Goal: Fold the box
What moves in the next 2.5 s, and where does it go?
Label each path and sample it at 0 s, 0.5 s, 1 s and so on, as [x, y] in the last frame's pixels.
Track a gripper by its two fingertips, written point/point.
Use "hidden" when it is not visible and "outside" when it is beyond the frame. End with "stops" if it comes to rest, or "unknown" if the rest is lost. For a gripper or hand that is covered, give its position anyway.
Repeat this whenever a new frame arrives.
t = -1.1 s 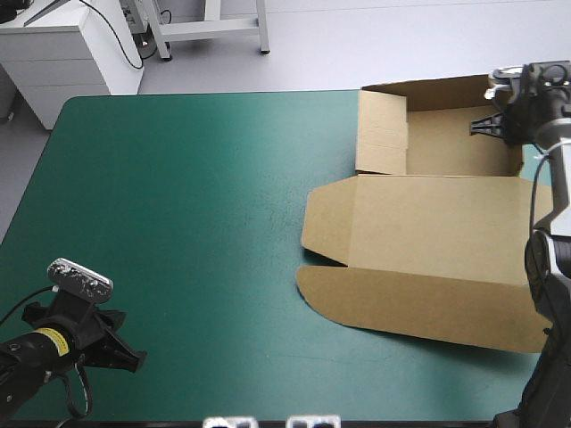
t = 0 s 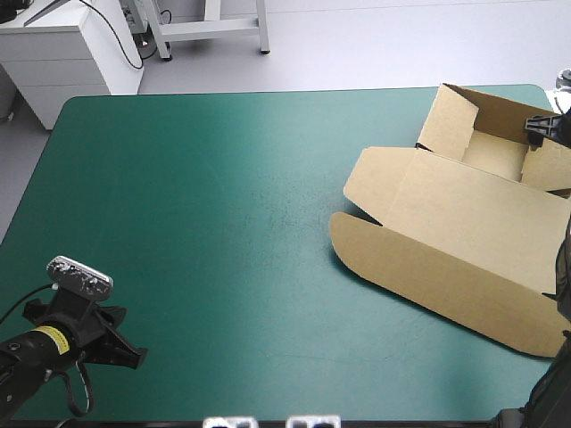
left gripper: [125, 310]/[146, 351] [127, 307]/[148, 348] [142, 319]/[159, 356] [159, 333]/[172, 367] [164, 349]/[176, 383] [164, 350]/[176, 385]
right gripper: [533, 146]/[569, 153] [522, 85]/[545, 100] [490, 196]/[509, 185] [454, 342]/[471, 298] [436, 390]/[452, 349] [434, 389]/[451, 352]

